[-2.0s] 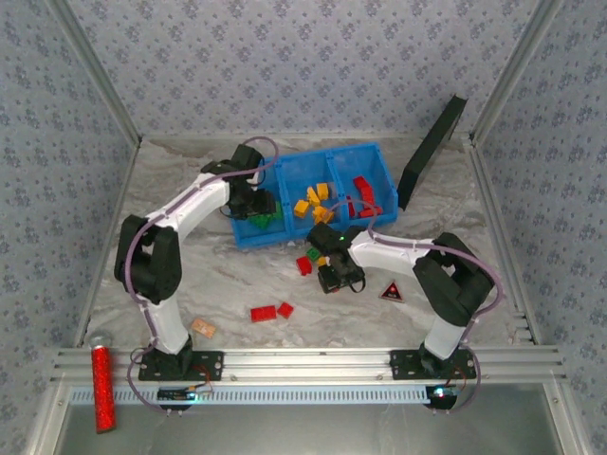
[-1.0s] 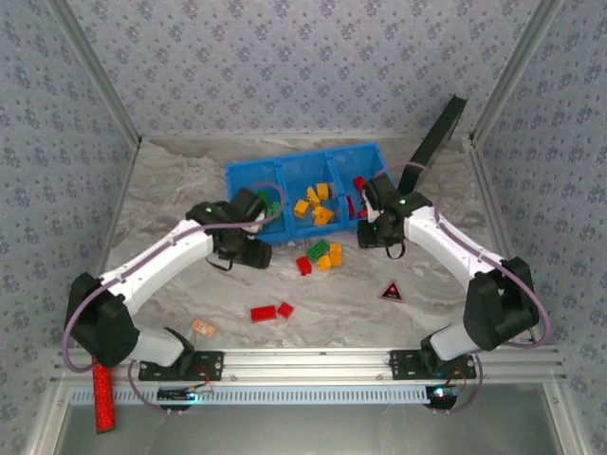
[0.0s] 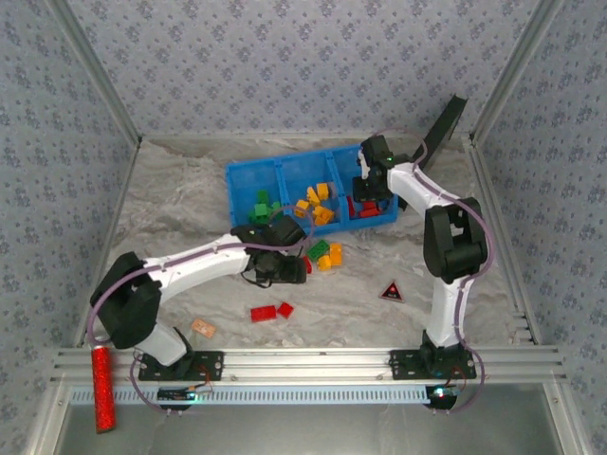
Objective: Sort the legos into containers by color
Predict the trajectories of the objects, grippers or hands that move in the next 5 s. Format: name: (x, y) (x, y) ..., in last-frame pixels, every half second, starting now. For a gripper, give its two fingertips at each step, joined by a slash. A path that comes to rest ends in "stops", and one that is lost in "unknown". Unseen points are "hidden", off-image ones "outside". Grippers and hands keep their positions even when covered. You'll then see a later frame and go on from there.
red lego brick: (303, 265) (303, 265) (303, 265) (303, 265) (303, 265) (305, 265) (305, 265) (301, 264) (294, 265) (288, 267) (288, 267)
small orange lego brick: (323, 263) (323, 263) (323, 263) (323, 263) (323, 263) (324, 263) (324, 264) (321, 269) (313, 275) (310, 270) (273, 238)
long orange lego brick: (336, 254) (336, 254) (336, 254) (336, 254) hidden hidden hidden (418, 261) (433, 260) (449, 260) hidden
robot's left gripper: (275, 278)/(299, 278) (290, 269)/(314, 269) (293, 269)/(316, 269) (299, 261)/(322, 261) (313, 260)/(334, 260) (316, 266)/(336, 265) (320, 265)/(339, 264) (313, 270)/(327, 270) (312, 271)/(322, 272) (307, 265)/(317, 266) (270, 228)/(280, 226)
robot's right gripper: (360, 197)/(367, 196) (358, 199)/(369, 198) (361, 202)/(375, 201) (359, 208)/(374, 207) (364, 215)/(380, 214) (372, 216)/(388, 215) (376, 221)/(392, 221) (378, 220)/(393, 220) (378, 220)/(395, 220) (371, 234)/(389, 235) (330, 256)/(349, 254)

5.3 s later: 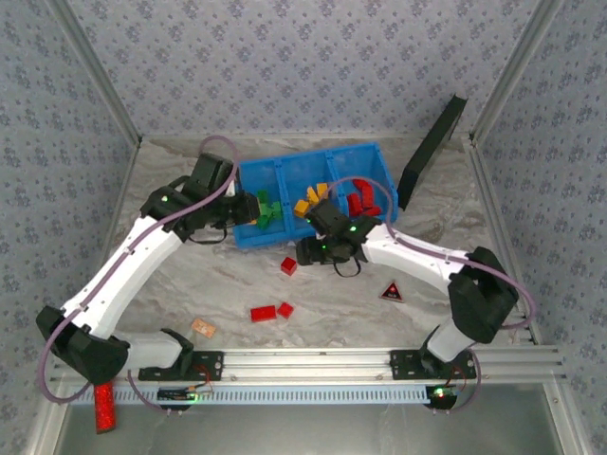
small orange lego brick: (250, 218) hidden hidden hidden hidden hidden (322, 205) (322, 205) (322, 206) hidden (322, 206)
robot's left gripper: (245, 212)/(255, 210) (277, 160)/(286, 158) (318, 171)/(326, 172) (323, 176)/(331, 176) (321, 176)/(330, 176) (317, 177)/(331, 177) (303, 195)/(318, 195) (286, 166)/(302, 165) (246, 207)/(263, 207) (252, 256)/(272, 262) (284, 264)/(301, 276)
robot's right gripper: (304, 256)/(325, 254) (283, 263)/(308, 263) (280, 264)/(305, 265) (282, 263)/(307, 264) (280, 260)/(305, 260) (280, 261)/(305, 261) (279, 262)/(305, 261) (283, 268)/(301, 267) (288, 268)/(301, 265) (329, 230)/(343, 228) (369, 204)/(383, 204)

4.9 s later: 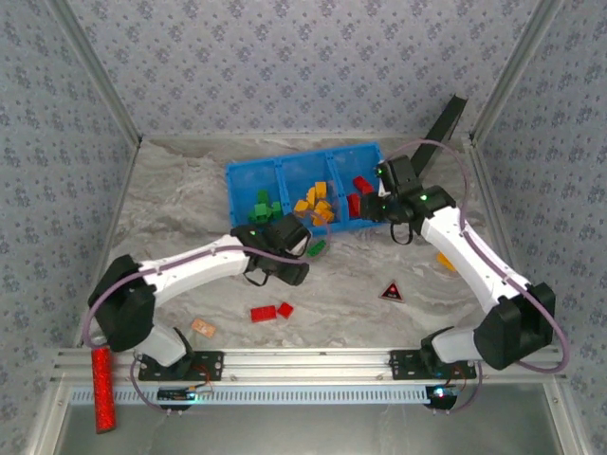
green lego brick: (316, 249) (316, 249) hidden hidden hidden hidden hidden hidden hidden hidden (271, 191)
robot's left gripper: (281, 263)/(299, 273) (299, 252)/(315, 267) (308, 250)/(323, 265) (311, 247)/(326, 262) (309, 249)/(321, 260) (313, 255)/(318, 259) (297, 228)/(303, 231) (265, 193)/(272, 194) (263, 202)/(269, 203) (259, 204)/(273, 205) (257, 207)/(272, 208)
robot's right gripper: (366, 208)/(380, 209) (362, 196)/(375, 196) (361, 199)/(373, 199) (358, 199)/(371, 199) (356, 199)/(374, 198) (369, 201)/(391, 201) (356, 262)/(378, 266) (310, 295)/(336, 294) (282, 308)/(309, 304) (278, 314)/(303, 310) (277, 308)/(298, 305)

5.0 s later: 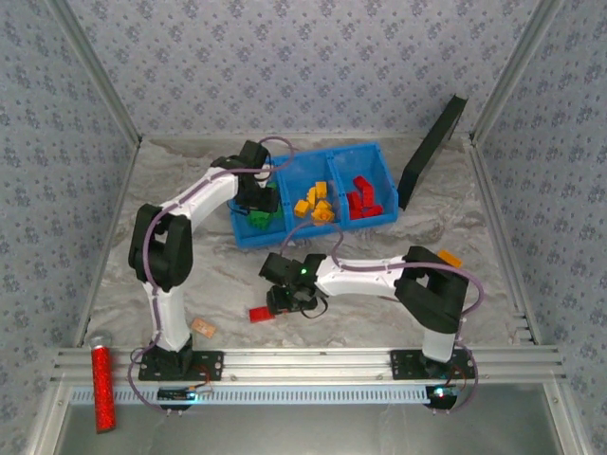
square red lego brick: (284, 307) hidden hidden hidden hidden hidden hidden hidden (326, 241) hidden hidden
robot's left gripper: (257, 207)/(272, 209) (256, 204)/(271, 205) (253, 211)/(268, 213) (256, 224)/(273, 229) (274, 276)/(294, 286) (284, 291)/(300, 305) (289, 285)/(303, 299) (290, 282)/(301, 293) (318, 250)/(324, 254) (369, 180)/(376, 185) (359, 190)/(375, 199)
robot's right gripper: (277, 308)/(298, 305) (286, 308)/(298, 306) (294, 304)/(301, 302) (331, 244)/(338, 243) (343, 208)/(365, 205) (419, 232)/(449, 244) (428, 242)/(454, 260) (427, 241)/(452, 260) (429, 244)/(454, 264) (436, 247)/(458, 270) (436, 247)/(454, 262)

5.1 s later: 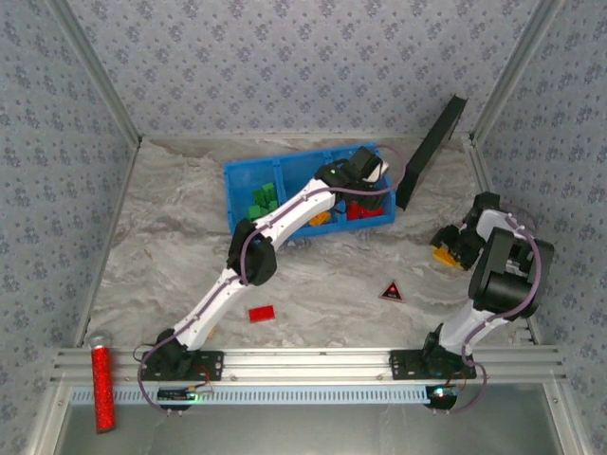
long orange lego brick: (446, 257) (438, 249) (417, 230) hidden hidden (303, 211) (301, 214) stops
robot's left gripper: (360, 190)/(375, 199) (359, 156)/(378, 165) (255, 224)/(279, 235) (238, 294)/(263, 302) (245, 301)/(270, 314) (249, 299)/(273, 316) (255, 310)/(276, 326) (259, 314)/(269, 320) (326, 235)/(335, 239) (372, 189)/(382, 193) (361, 189)/(379, 196)
robot's right gripper: (435, 248)/(453, 262) (433, 248)/(450, 258) (381, 196)/(401, 199) (313, 188)/(331, 183) (305, 203)/(322, 195) (301, 206)/(322, 196) (317, 190)/(342, 179) (387, 188)/(420, 188) (405, 226)/(438, 233) (410, 222)/(442, 232) (410, 224)/(443, 235)

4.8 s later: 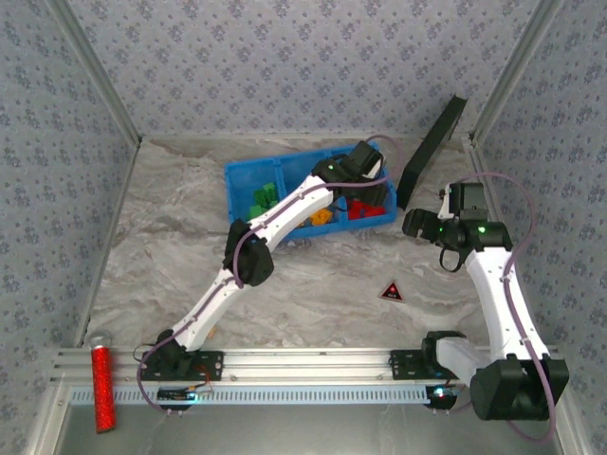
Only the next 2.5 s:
robot's left gripper: (361, 191)/(378, 197) (348, 168)/(370, 181) (165, 222)/(203, 221) (158, 240)/(191, 232) (168, 222)/(200, 217) (169, 222)/(201, 217)
robot's right gripper: (411, 224)/(443, 234) (407, 236)/(440, 246) (414, 227)/(449, 233) (409, 227)/(441, 232) (401, 211)/(433, 210) (402, 218)/(434, 219)

